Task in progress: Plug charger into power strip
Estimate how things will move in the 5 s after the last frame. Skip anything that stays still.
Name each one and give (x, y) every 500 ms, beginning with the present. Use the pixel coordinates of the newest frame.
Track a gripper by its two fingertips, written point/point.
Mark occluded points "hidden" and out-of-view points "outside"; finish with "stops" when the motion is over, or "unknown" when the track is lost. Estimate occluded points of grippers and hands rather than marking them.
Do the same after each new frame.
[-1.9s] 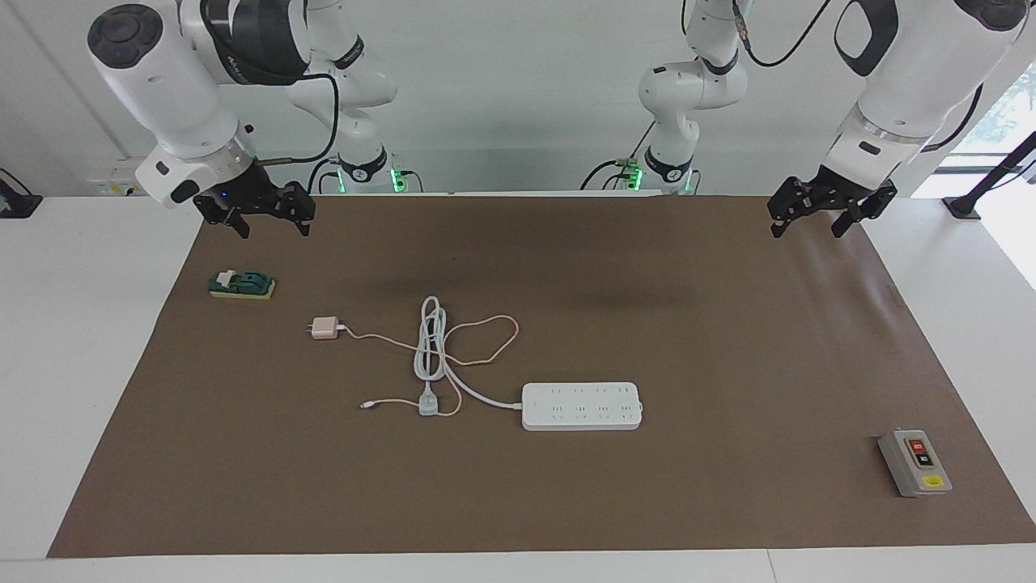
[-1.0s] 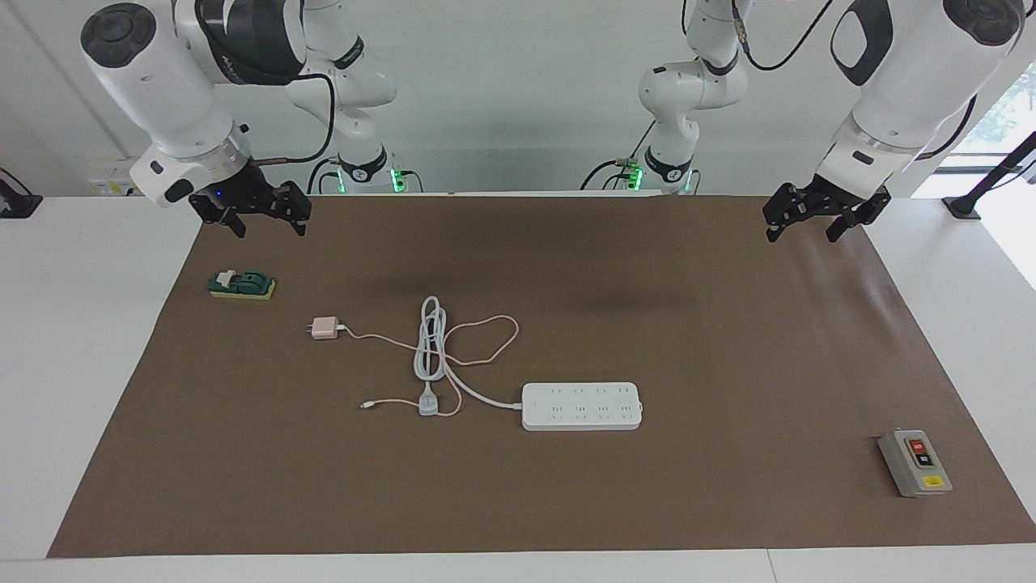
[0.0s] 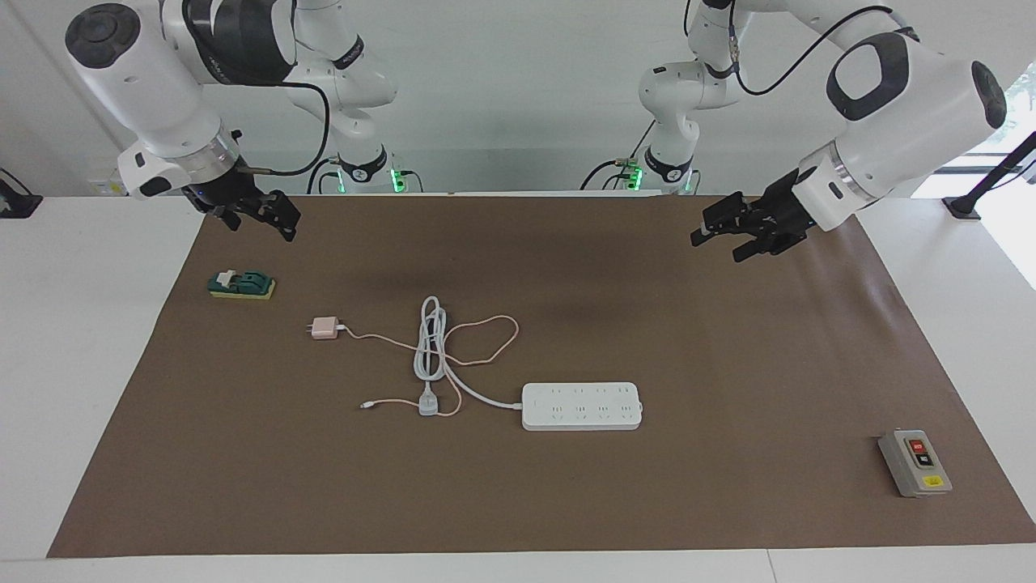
pink charger with cable: (325, 327) (325, 327) (325, 327) (325, 327) (325, 327) (325, 327) (327, 326) (338, 321) (389, 305) (472, 297) (517, 295)
robot's left gripper: (692, 242)/(729, 258) (631, 249)/(650, 278) (633, 260)/(640, 293) (638, 243)/(638, 280) (626, 242)/(616, 274) (609, 255)/(599, 280) (607, 266)/(598, 289) (603, 274)/(598, 302) (591, 274)/(586, 302) stops
robot's right gripper: (238, 226)/(289, 236) (259, 222)/(287, 254) (289, 264)/(298, 302) (317, 293)/(315, 330) (319, 303)/(316, 341) (320, 308)/(316, 345) (325, 318)/(323, 337) (334, 317)/(334, 336) (384, 298)/(385, 318) (476, 289)/(478, 309) (525, 296)/(527, 316)

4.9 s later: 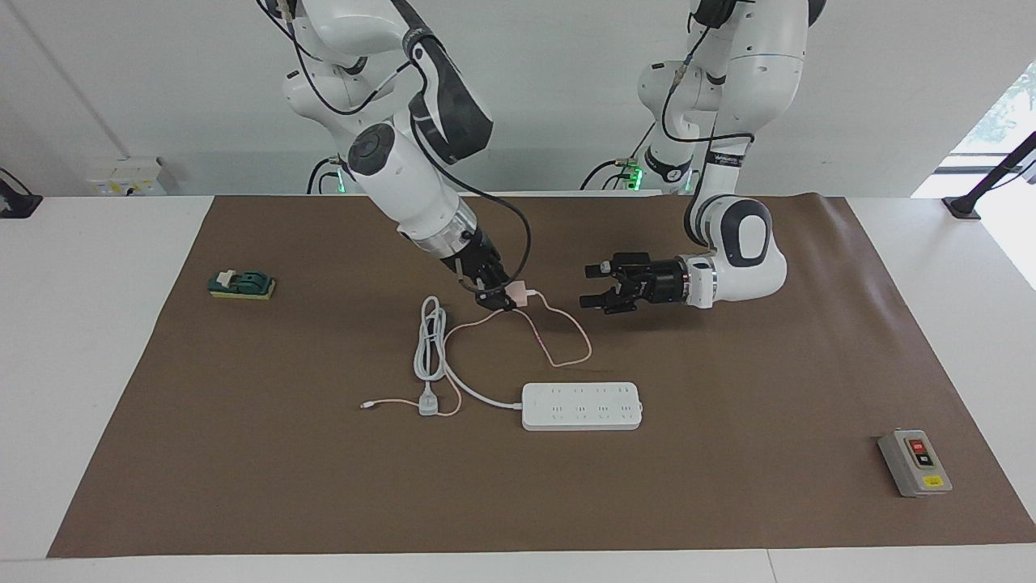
pink charger with cable: (513, 295) (540, 297) (565, 299) (574, 296) (573, 297) (573, 297) (573, 299) (575, 300) (578, 298) (588, 291) (627, 283)
robot's left gripper: (589, 274)/(583, 302) (587, 274)/(582, 302) (590, 278)/(585, 306) (589, 278)/(585, 306) (583, 275)/(578, 302) (577, 286)/(576, 298) (576, 288)/(575, 298) (582, 291)/(581, 301) (589, 295)/(588, 305) (586, 276)/(588, 286) (644, 275)/(652, 280)
robot's right gripper: (521, 293)/(524, 312) (545, 299)/(548, 319) (565, 286)/(568, 306) (564, 287)/(567, 307) (564, 289)/(567, 308) (564, 290)/(567, 310) (564, 290)/(567, 310) (556, 280)/(561, 320) (518, 286)/(525, 327) (426, 266)/(447, 301) (357, 245)/(392, 272)

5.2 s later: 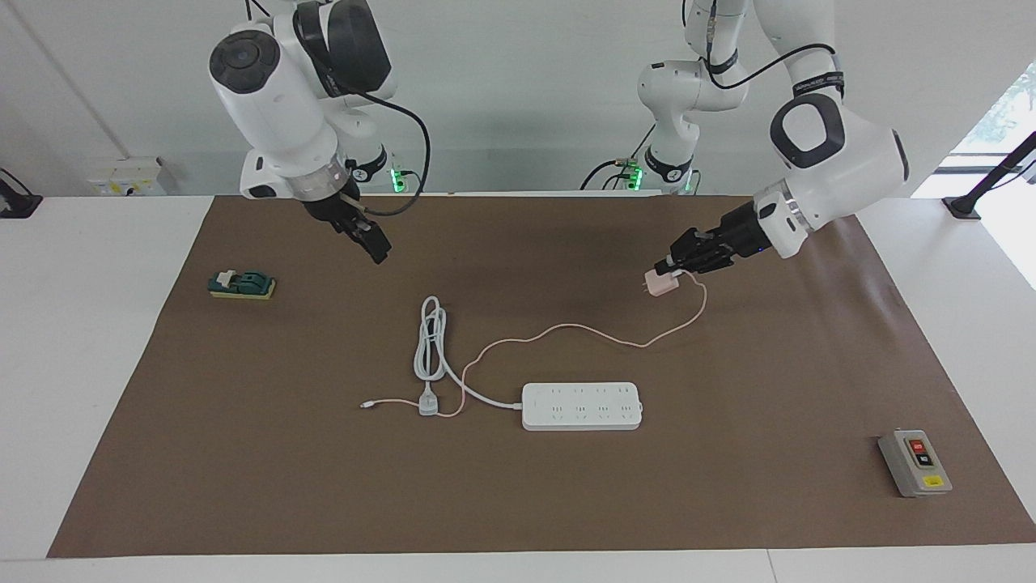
pink charger with cable: (662, 280) (706, 264) (723, 266) (706, 268) (679, 285) (641, 322) (635, 341) (635, 356) (642, 386) stops
robot's left gripper: (673, 267)/(682, 270) (707, 250)/(718, 249) (719, 256)/(732, 255) (691, 261)/(705, 258) (657, 288)/(669, 280) (625, 323)/(634, 312) (633, 337)/(639, 324) (632, 367)/(636, 353) (640, 392)/(640, 377) stops
robot's right gripper: (339, 225)/(374, 253) (272, 228)/(322, 235) (242, 233)/(297, 235) (233, 240)/(290, 240) (229, 242)/(286, 241) stops

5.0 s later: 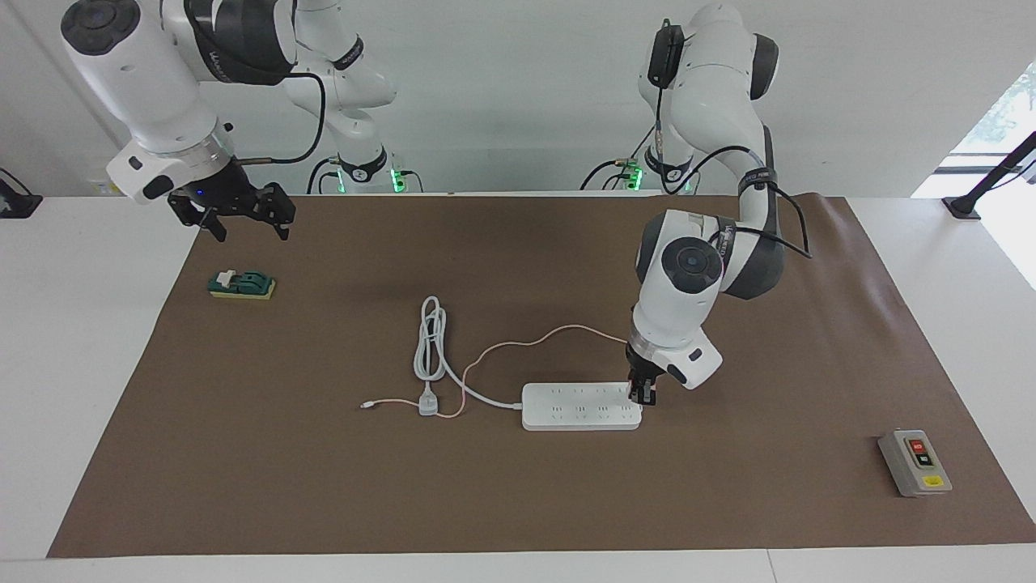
robot's left gripper: (636, 395)/(636, 379) (627, 390)/(626, 375) (623, 389)/(623, 374) (624, 389)/(623, 374) (624, 389)/(623, 374) (625, 389)/(622, 374) (624, 390)/(622, 376) (623, 391)/(621, 377) (624, 393)/(623, 377) (676, 385)/(673, 342) (770, 337)/(782, 299)

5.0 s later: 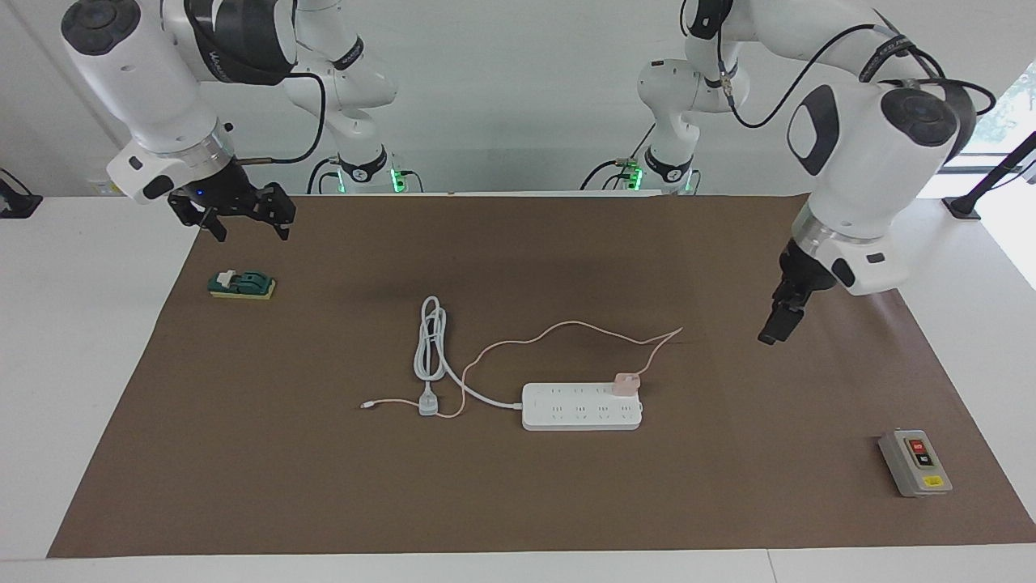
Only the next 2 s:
robot's left gripper: (769, 337)/(781, 299) (832, 282)/(861, 256) (836, 236)/(883, 222) (790, 219)/(842, 214) (770, 215)/(823, 212)

